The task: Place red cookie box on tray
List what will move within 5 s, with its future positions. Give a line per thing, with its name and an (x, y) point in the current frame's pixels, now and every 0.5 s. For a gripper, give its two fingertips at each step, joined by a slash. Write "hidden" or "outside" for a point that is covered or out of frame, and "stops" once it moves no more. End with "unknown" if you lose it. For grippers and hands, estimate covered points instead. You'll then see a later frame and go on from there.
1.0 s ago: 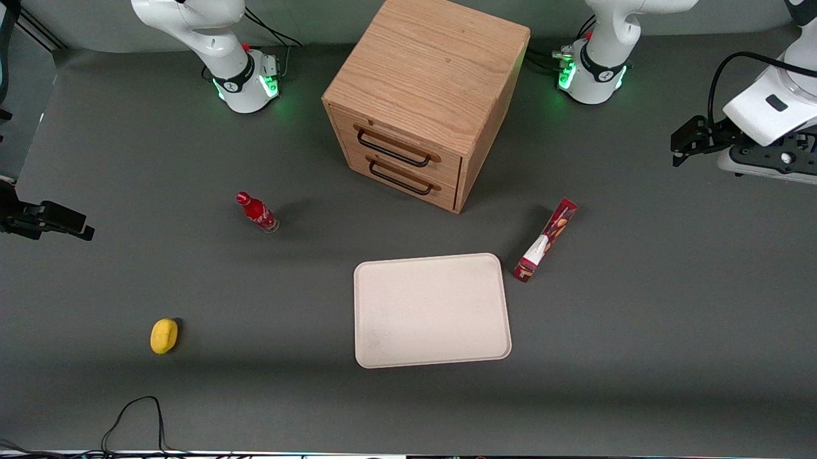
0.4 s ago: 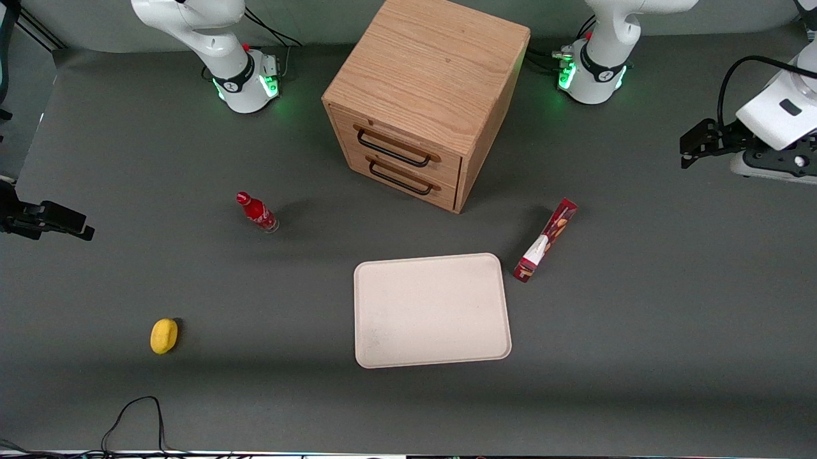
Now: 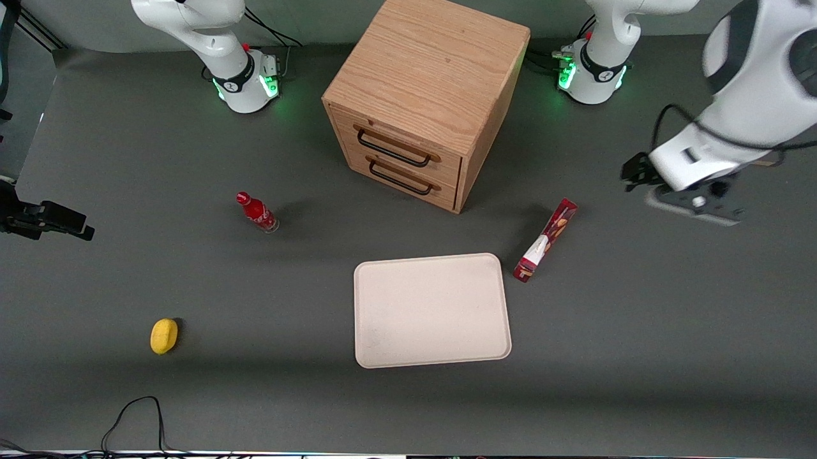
red cookie box: (545, 241) (545, 241) (545, 241) (545, 241) (559, 240) (582, 234) (536, 270) (490, 297) stops
gripper: (627, 188)/(675, 200) (566, 220)/(603, 235) (540, 224)/(572, 239) (544, 234)/(556, 240) (557, 236)/(558, 236) (586, 227)/(588, 227) (540, 266)/(541, 267) (487, 295)/(488, 296) (490, 300)/(494, 300) (484, 302)/(518, 302) (565, 255)/(613, 257)

